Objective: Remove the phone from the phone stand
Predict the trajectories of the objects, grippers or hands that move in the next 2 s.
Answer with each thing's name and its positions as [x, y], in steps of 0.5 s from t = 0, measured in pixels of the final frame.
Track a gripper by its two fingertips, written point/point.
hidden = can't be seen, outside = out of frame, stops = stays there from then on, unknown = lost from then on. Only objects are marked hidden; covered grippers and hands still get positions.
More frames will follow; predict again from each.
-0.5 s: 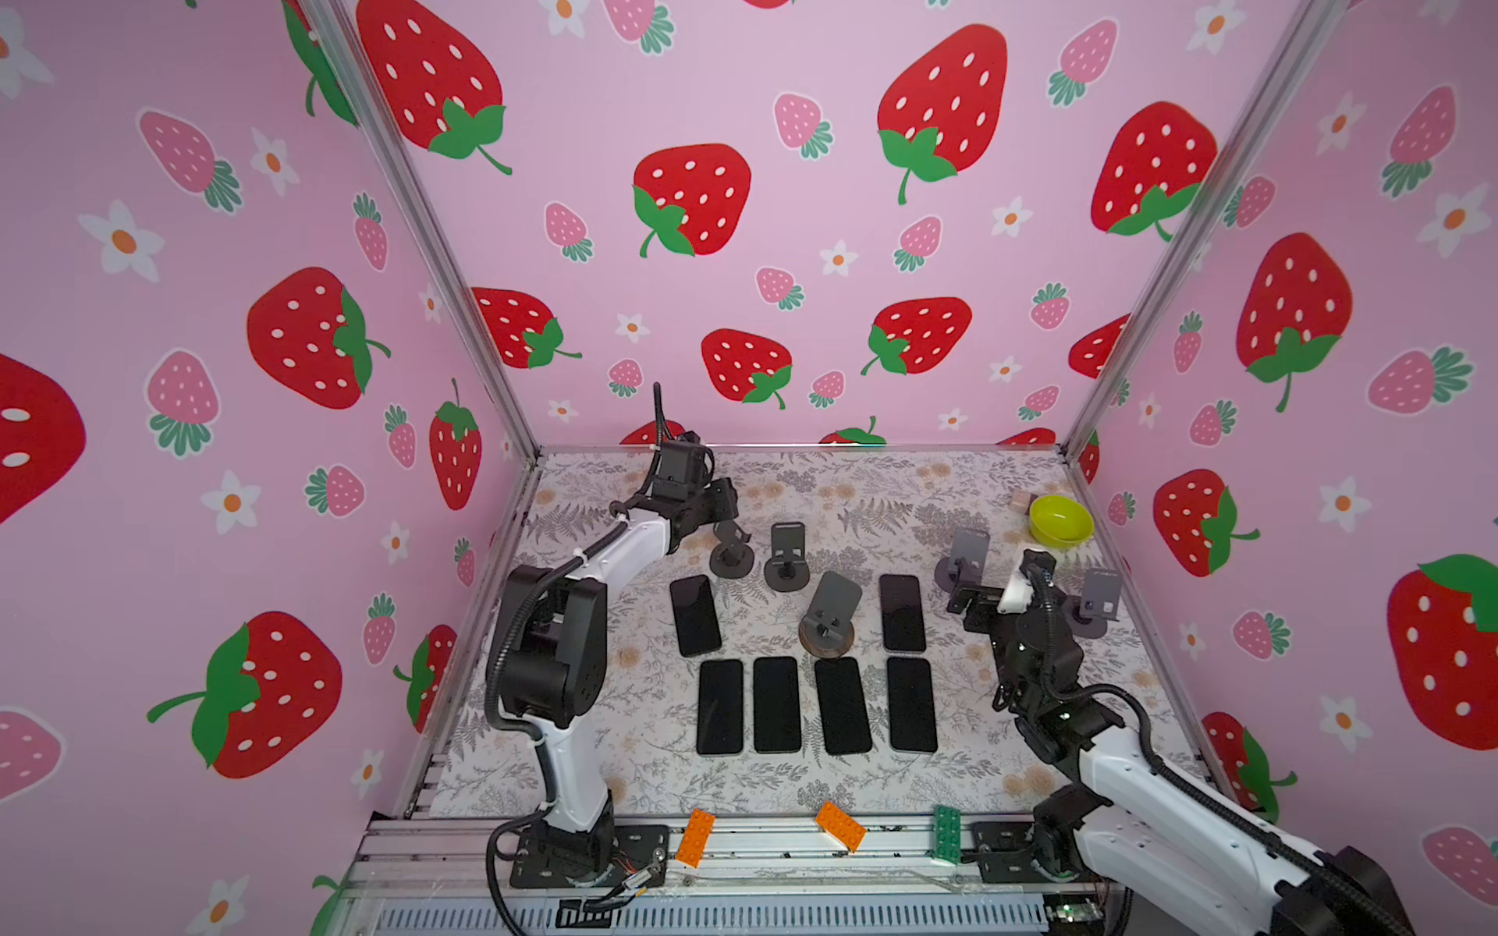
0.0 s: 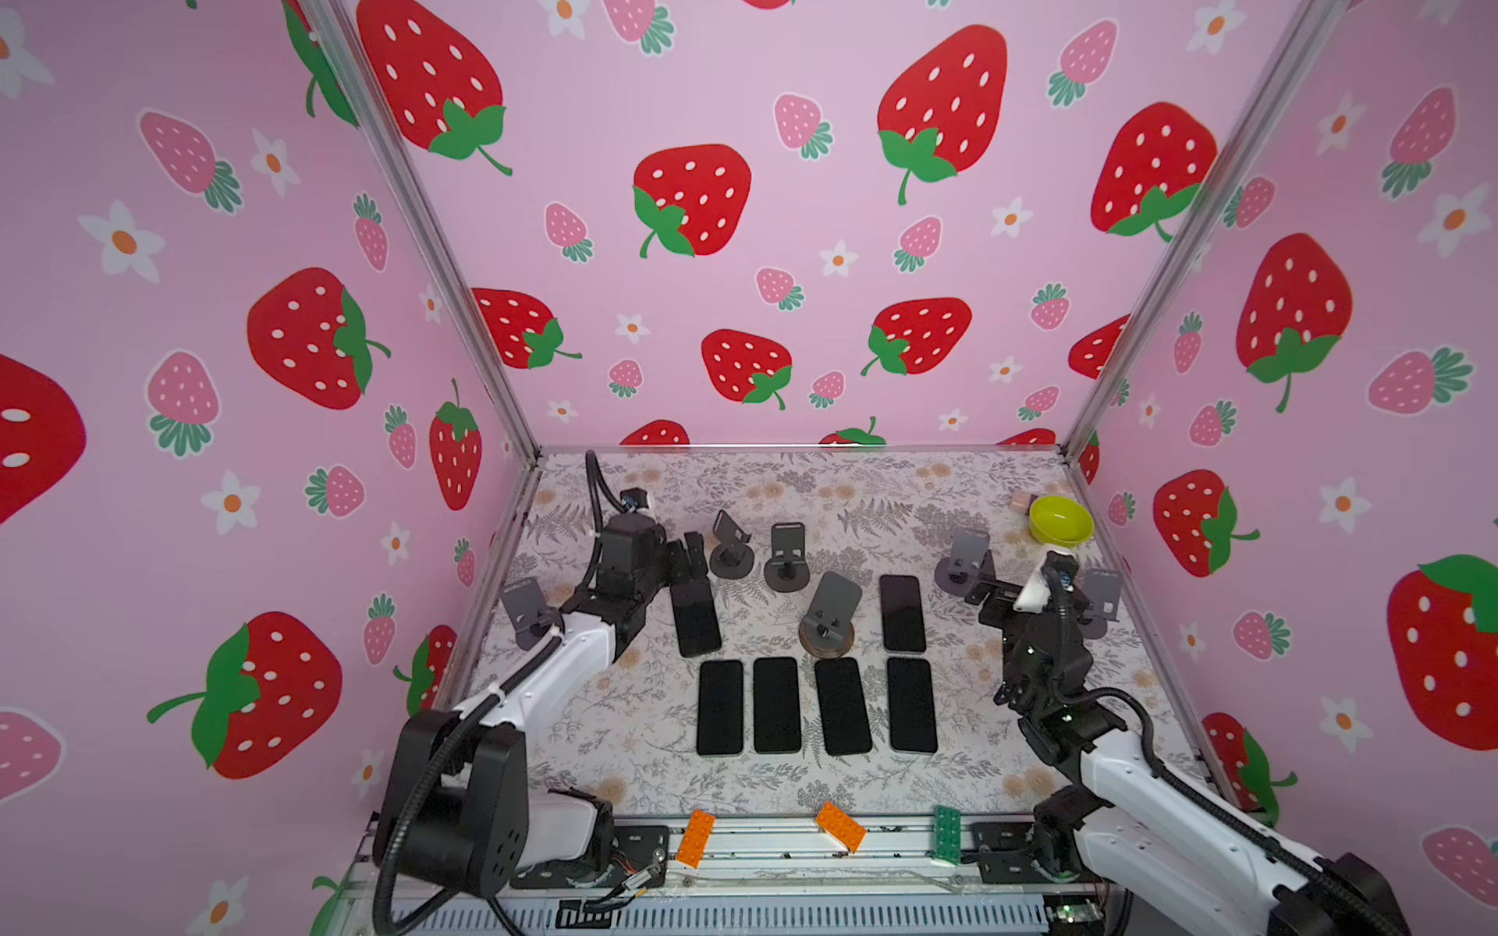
robot's left gripper: [647, 544]/[700, 536] [597, 581]/[656, 580] stops
robot's right gripper: [989, 552]/[1052, 570] [1021, 592]/[1084, 612] [1000, 567]/[1059, 579] stops

